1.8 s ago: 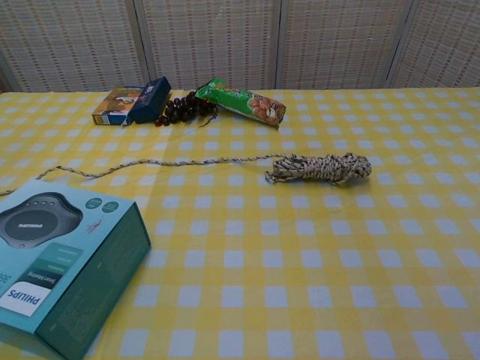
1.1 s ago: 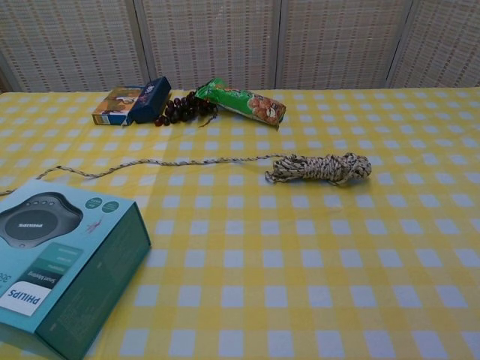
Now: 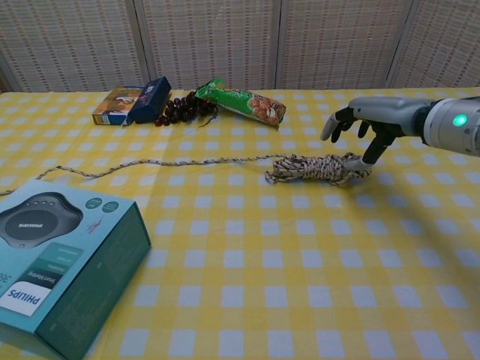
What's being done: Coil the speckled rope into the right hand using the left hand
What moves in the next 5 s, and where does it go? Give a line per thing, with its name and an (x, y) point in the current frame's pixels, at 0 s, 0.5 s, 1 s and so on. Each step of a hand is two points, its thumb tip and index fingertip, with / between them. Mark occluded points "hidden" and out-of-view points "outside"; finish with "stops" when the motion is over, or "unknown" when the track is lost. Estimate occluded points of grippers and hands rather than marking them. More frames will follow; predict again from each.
speckled rope: (301, 167) (301, 167) (301, 168) (305, 163) (312, 149) (318, 138) (318, 128) (317, 122) (317, 122) (318, 121) (319, 118)
left robot hand: outside outside outside outside outside (70, 152)/(87, 133) (90, 164)/(104, 150) (95, 179)/(110, 162) (92, 184)/(111, 164) (87, 180)/(107, 159) (85, 173)/(101, 152)
right robot hand: (346, 165)/(323, 139) (336, 174)/(317, 148) (327, 179)/(314, 156) (325, 170)/(319, 151) (332, 155)/(327, 137) (338, 145)/(334, 127) (338, 136)/(335, 117) (336, 131)/(335, 112) (336, 131)/(335, 112) (337, 130)/(336, 112) (338, 128)/(337, 110)

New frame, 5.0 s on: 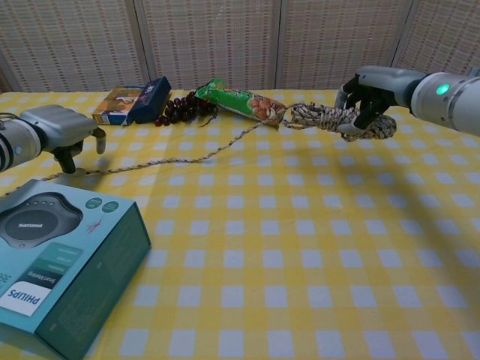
speckled rope: (319, 118) (322, 120) (327, 118) (332, 117) (333, 117) (332, 119) (328, 113) (315, 98) (268, 69) (210, 66) (160, 73)
left robot hand: (85, 173)/(101, 152) (86, 181)/(95, 168) (84, 179)/(90, 169) (83, 178)/(87, 170) (84, 177)/(86, 170) (85, 177)/(86, 170) (85, 163)/(84, 157) (77, 129)/(75, 125) (50, 44)/(45, 37) outside outside
right robot hand: (338, 128)/(337, 110) (341, 130)/(340, 111) (346, 128)/(346, 109) (351, 126)/(351, 108) (351, 127)/(352, 109) (351, 128)/(351, 110) (347, 123)/(348, 104) (333, 108)/(335, 89) (282, 82)/(287, 60) (224, 82)/(230, 59) (175, 87)/(180, 63)

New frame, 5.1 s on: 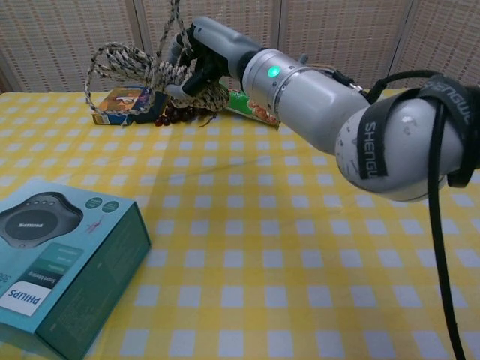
speckled rope: (150, 75) (125, 80) (146, 61) (203, 11) (246, 4) (266, 3) (241, 11) (196, 26) (170, 49) (147, 61) (133, 49)
left robot hand: outside outside outside (71, 43)/(65, 34) (53, 68)/(48, 61) (39, 74)/(34, 67) (53, 29)/(47, 21) outside outside outside outside
right robot hand: (166, 88)/(170, 64) (139, 97)/(140, 67) (166, 76)/(163, 47) (209, 5)/(207, 3) outside outside (242, 7)/(248, 1) (200, 39)/(207, 9) (173, 64)/(180, 36) (151, 76)/(157, 48) (138, 67)/(144, 33)

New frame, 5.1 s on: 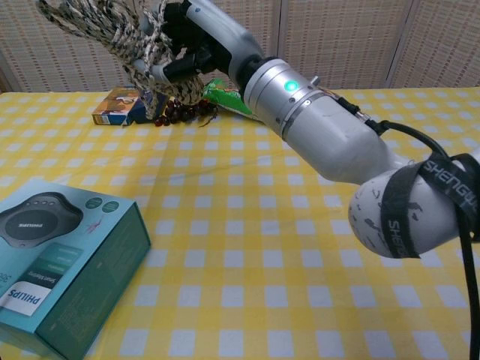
speckled rope: (131, 45) (162, 29) (198, 7) (225, 3) (245, 6) (245, 11) (209, 23) (169, 51) (141, 55) (130, 44) (127, 38)
left robot hand: outside outside (97, 39)/(91, 31) (73, 56)/(67, 47) (61, 18)/(57, 10) outside outside outside outside outside outside
right robot hand: (136, 65)/(143, 29) (152, 29)/(155, 0) outside outside outside (235, 2)/(241, 0) (208, 34)/(215, 9) (177, 65)/(182, 39) (150, 71)/(155, 42) (139, 62)/(146, 30) (134, 55)/(140, 21)

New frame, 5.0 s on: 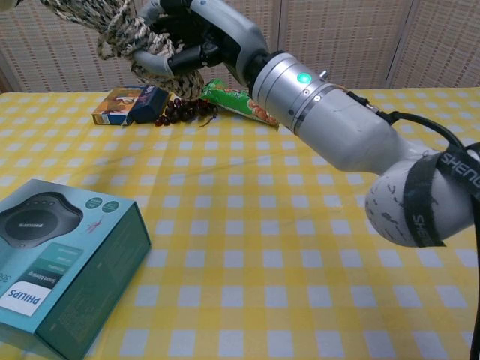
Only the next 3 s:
speckled rope: (127, 38) (165, 19) (197, 11) (211, 12) (253, 19) (308, 19) (346, 17)
left robot hand: outside (103, 34)/(98, 26) (95, 53)/(90, 45) (75, 65)/(77, 50) (47, 81)/(61, 42) outside outside
right robot hand: (134, 55)/(140, 21) (146, 2)/(153, 0) (184, 0)/(189, 0) (196, 0)/(202, 0) (227, 0)/(233, 0) (287, 2)/(293, 0) (328, 0)/(334, 0)

